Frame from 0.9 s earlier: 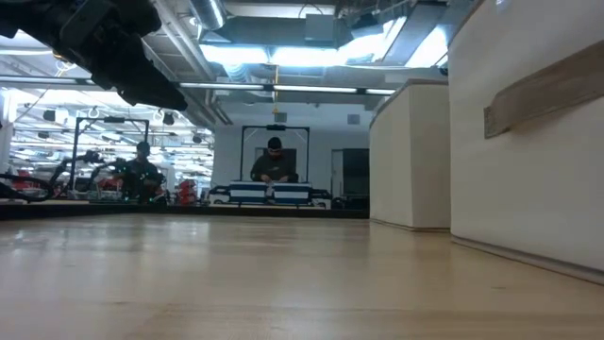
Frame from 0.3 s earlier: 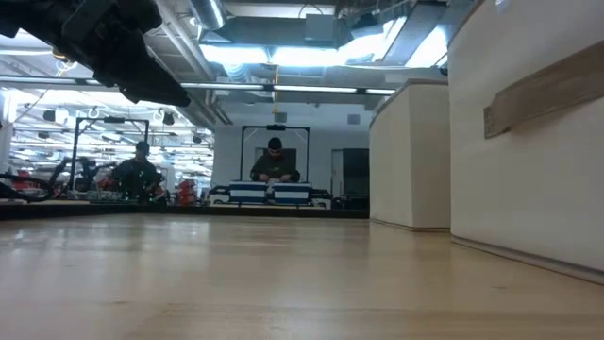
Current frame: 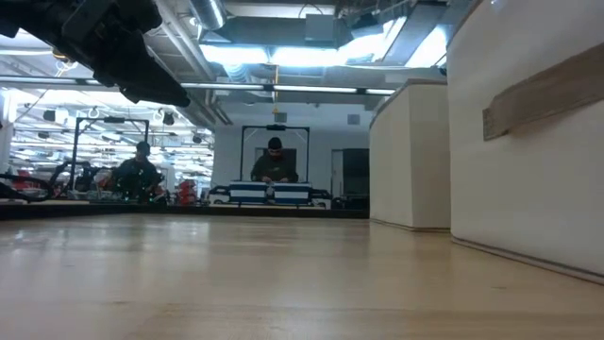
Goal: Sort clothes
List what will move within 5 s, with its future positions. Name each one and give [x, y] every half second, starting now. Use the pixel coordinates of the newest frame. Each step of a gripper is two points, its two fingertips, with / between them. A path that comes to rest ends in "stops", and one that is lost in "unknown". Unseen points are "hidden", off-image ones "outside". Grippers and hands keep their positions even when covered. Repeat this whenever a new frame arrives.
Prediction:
robot's left gripper: [188, 104]/[185, 98] [187, 104]/[184, 99] [187, 104]/[184, 99] [187, 104]/[182, 100] [187, 107]/[182, 103] [186, 107]/[181, 103] [189, 69]/[184, 64] [161, 60]/[161, 59] [156, 73]/[156, 73] [155, 79]/[155, 79] [154, 90]/[154, 90]
robot's right gripper: outside outside outside outside/[495, 16] outside outside/[417, 6] [450, 16]/[442, 26] [462, 38]/[461, 38] [462, 57]/[462, 57] [465, 61]/[464, 61] [466, 54]/[465, 55]

